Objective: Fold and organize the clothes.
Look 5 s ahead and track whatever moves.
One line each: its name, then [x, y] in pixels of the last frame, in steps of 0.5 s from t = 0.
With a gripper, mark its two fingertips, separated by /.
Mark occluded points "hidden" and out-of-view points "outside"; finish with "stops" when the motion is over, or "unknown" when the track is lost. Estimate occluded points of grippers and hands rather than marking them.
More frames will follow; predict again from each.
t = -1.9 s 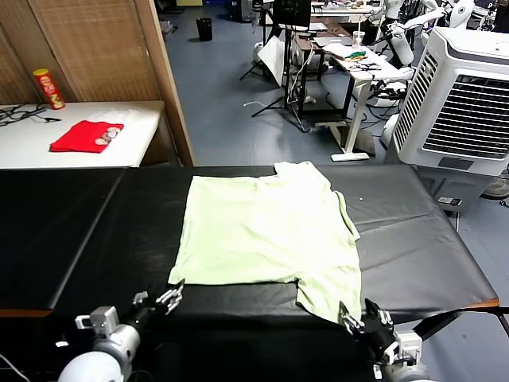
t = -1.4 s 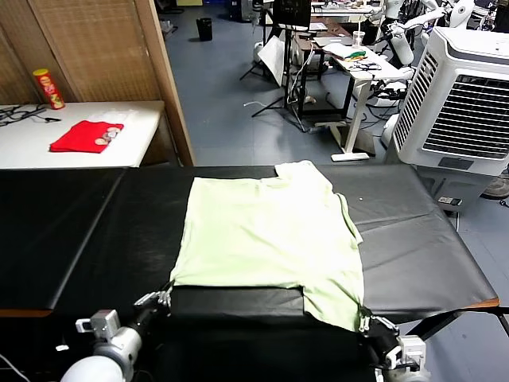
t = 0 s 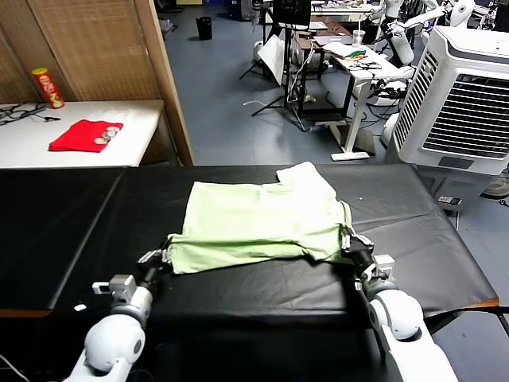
light green shirt: [266, 224] [267, 224] [267, 224] [263, 230] [259, 251] stops
robot's left gripper: [172, 239]/[175, 239] [160, 257]/[189, 258] [175, 270]/[194, 269] [172, 270]/[174, 271] [164, 302]/[167, 302] [138, 279]/[170, 286] [153, 217]/[181, 217] [170, 210]/[194, 209] [180, 210]/[194, 209] [183, 206]/[185, 206] [166, 214]/[168, 214]
robot's right gripper: [350, 228]/[337, 230] [364, 257]/[335, 263] [349, 260]/[340, 262] [357, 273]/[355, 274] [361, 296]/[351, 298] [373, 241]/[341, 247] [343, 189]/[318, 192] [324, 187]/[301, 189] [312, 193]/[306, 193] [313, 185]/[311, 185] [334, 209]/[332, 209]

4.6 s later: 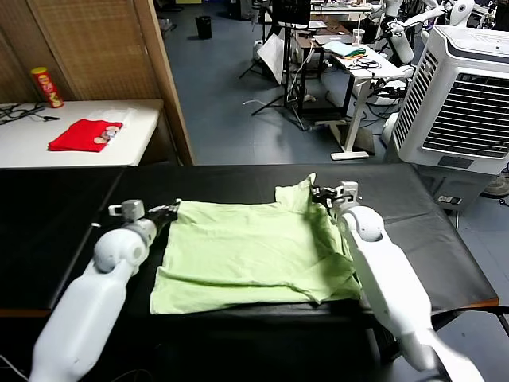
light green shirt: [258, 252] [258, 258] [257, 272] [256, 275] [255, 275] [254, 275] [249, 269] [248, 269] [248, 269] [249, 268] [198, 262]
robot's left gripper: [181, 204]/[183, 204] [162, 219]/[165, 219] [158, 252]/[161, 252] [154, 272]/[161, 274] [151, 254]/[180, 257] [162, 256]/[183, 255] [162, 246]/[165, 246] [149, 243]/[168, 243] [151, 270]/[180, 267] [167, 270]/[171, 269] [112, 252]/[115, 252]
robot's right gripper: [317, 186]/[316, 186] [336, 217]/[334, 218] [343, 244]/[341, 245] [354, 244]/[337, 248] [352, 220]/[325, 225] [336, 231]/[326, 233] [336, 233]/[334, 233] [350, 233]/[324, 234] stops

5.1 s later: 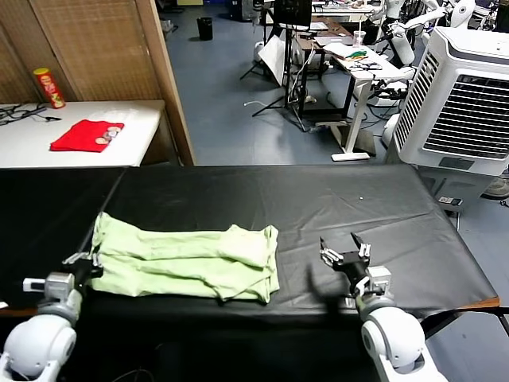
light green shirt: [185, 261] [207, 261] [229, 262] [230, 262] [229, 263] [232, 263] [235, 262] [223, 259] [122, 243] [122, 236] [192, 246]
robot's left gripper: [102, 246]/[105, 246] [193, 252]/[196, 252] [245, 245]/[247, 244] [252, 243]/[257, 242] [216, 242]/[244, 236] [178, 250]/[205, 244] [190, 260]/[208, 248] [187, 251]/[189, 250] [94, 225]/[97, 226] [123, 216]/[127, 216] [221, 232]/[225, 232]
robot's right gripper: [350, 235]/[320, 238] [350, 243]/[320, 246] [346, 245]/[316, 248] [329, 243]/[300, 248] [297, 240]/[269, 249] [301, 238]/[273, 249] [302, 232]/[273, 240] [307, 231]/[277, 239] [312, 232]/[282, 240] [316, 238]/[286, 245] [308, 242]/[278, 250]

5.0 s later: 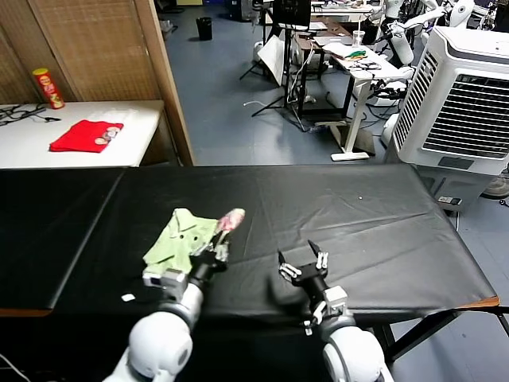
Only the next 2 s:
light green shirt: [192, 246] [197, 250] [206, 252] [224, 243] [231, 243]
robot's left gripper: [221, 232]/[225, 232] [235, 240]/[266, 248] [208, 242]/[239, 248] [191, 249]/[223, 254] [171, 258]/[203, 260]
robot's right gripper: [308, 242]/[278, 250] [284, 263]/[256, 270] [260, 256]/[242, 257] [263, 229]/[261, 230] [317, 227]/[291, 237]

